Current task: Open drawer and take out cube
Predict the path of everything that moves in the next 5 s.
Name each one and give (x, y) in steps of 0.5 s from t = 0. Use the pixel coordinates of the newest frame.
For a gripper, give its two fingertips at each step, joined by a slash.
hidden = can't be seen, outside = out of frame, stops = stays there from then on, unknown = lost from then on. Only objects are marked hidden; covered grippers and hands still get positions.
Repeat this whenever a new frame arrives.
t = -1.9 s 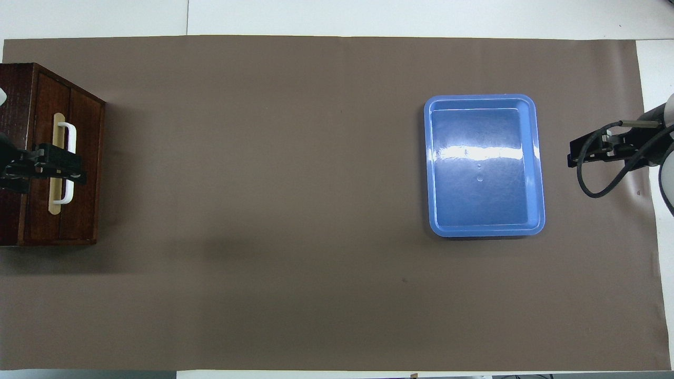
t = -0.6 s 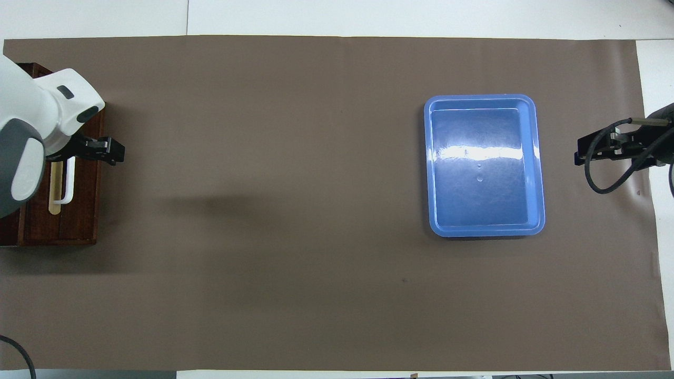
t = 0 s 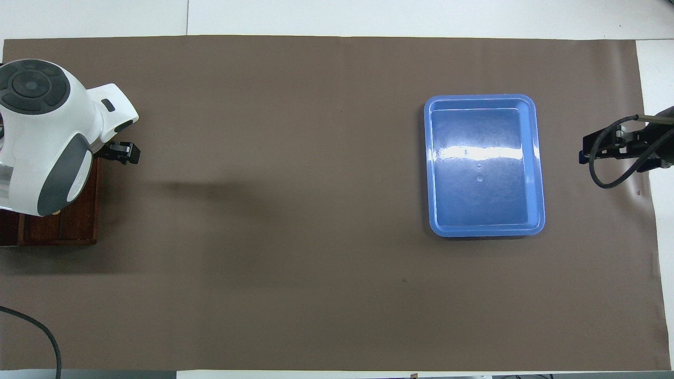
wooden drawer with white handle: (8, 158) (8, 158) (8, 158) (8, 158) (25, 157) (44, 157) (62, 157) (80, 157) (90, 157) stops
robot's left gripper: (121, 157)/(71, 148) (108, 159)/(59, 151) (113, 161)/(65, 153) (116, 158)/(69, 150) (138, 153)/(91, 147) (159, 149)/(114, 146) (180, 146)/(136, 145) (195, 146)/(152, 146) (203, 146)/(160, 146) (188, 139)/(142, 141) (124, 116)/(78, 139)
robot's right gripper: (638, 165)/(584, 158) (637, 166)/(582, 157) (637, 167)/(583, 158) (635, 169)/(581, 160) (636, 170)/(582, 161) (639, 172)/(585, 163) (640, 175)/(587, 166) (643, 177)/(590, 166) (645, 177)/(591, 166) (632, 180)/(583, 155) (587, 182)/(554, 142)

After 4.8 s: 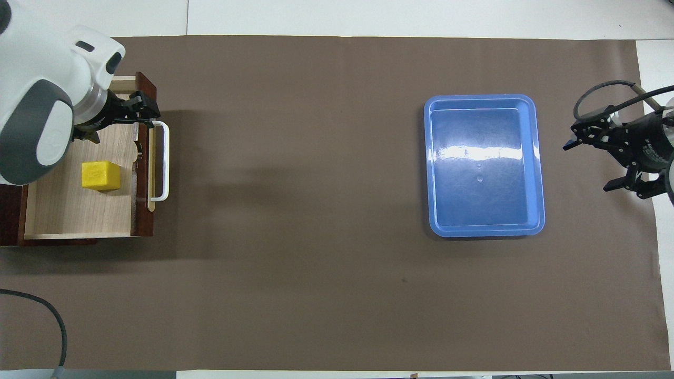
yellow cube: (101, 176) (101, 176) (101, 176) (101, 176) (102, 177) (102, 178) (117, 157) (182, 151) (250, 153) (276, 143) (280, 144)
robot's left gripper: (147, 122)/(97, 136) (79, 108)/(51, 148) (74, 133)/(70, 177) (83, 153)/(82, 196) (90, 161)/(90, 202) (88, 168)/(89, 193) (84, 143)/(86, 170) (167, 139)/(171, 167) (245, 146)/(250, 172) (262, 136)/(268, 162) (263, 136)/(269, 161)
robot's right gripper: (606, 184)/(568, 146) (553, 180)/(531, 135) (499, 172)/(488, 126) (453, 160)/(448, 115) (405, 160)/(399, 118) (388, 156)/(383, 114) (358, 156)/(352, 112) (351, 157)/(347, 112) (356, 165)/(348, 122) (361, 173)/(347, 132) (356, 157)/(341, 115)

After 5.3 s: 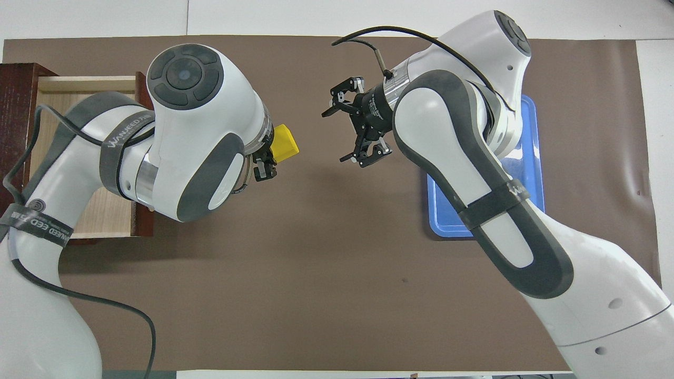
robot's right gripper: (342, 157)/(325, 116) (322, 166)/(304, 127) (315, 170)/(297, 131) (313, 171)/(296, 132) (315, 158)/(298, 118) (305, 159)/(286, 119) (300, 163)/(282, 123) (301, 165)/(284, 129) (298, 159)/(287, 134) (300, 157)/(290, 132) (302, 154)/(292, 130)

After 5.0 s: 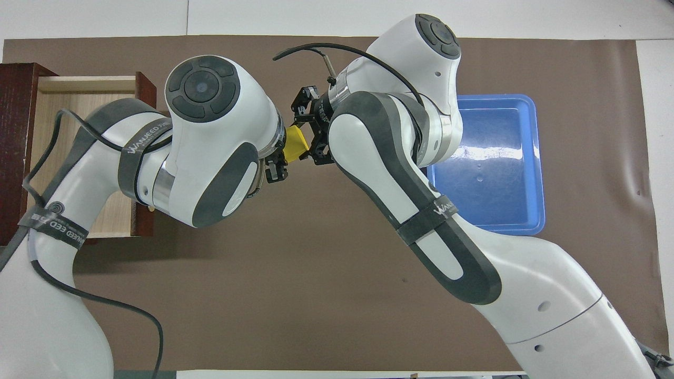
wooden drawer with white handle: (92, 157) (92, 157) (92, 157) (92, 157) (89, 157) (62, 157) (24, 157) (8, 158) stops
yellow cube: (293, 143) (299, 133) (360, 102) (436, 103) (476, 130) (486, 152) (485, 161) (482, 165) stops
robot's left gripper: (274, 136)/(280, 161) (244, 121)/(257, 163) (180, 123)/(193, 162) (147, 126)/(155, 166) (146, 128)/(148, 169) (115, 127)/(114, 169) (62, 130)/(58, 172) (48, 134)/(41, 177) (50, 131)/(39, 173) (69, 134)/(36, 174) (96, 163)/(45, 179)
robot's right gripper: (302, 154)/(292, 130) (308, 149)/(298, 124) (363, 111)/(357, 85) (444, 114)/(441, 90) (479, 144)/(477, 122) (488, 168)/(486, 147) (485, 173)/(484, 152) (481, 177)/(479, 156) (487, 179)/(483, 144) (518, 175)/(501, 135) (567, 179)/(527, 146)

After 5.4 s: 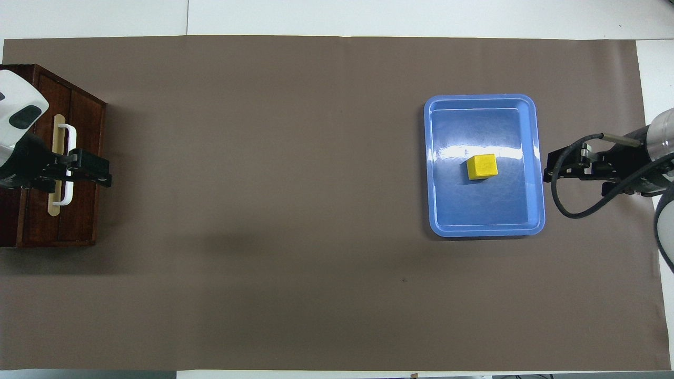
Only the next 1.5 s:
robot's right gripper: (602, 189)/(548, 176) (616, 177)/(561, 178) (619, 174)/(564, 174) (628, 175)/(571, 176)

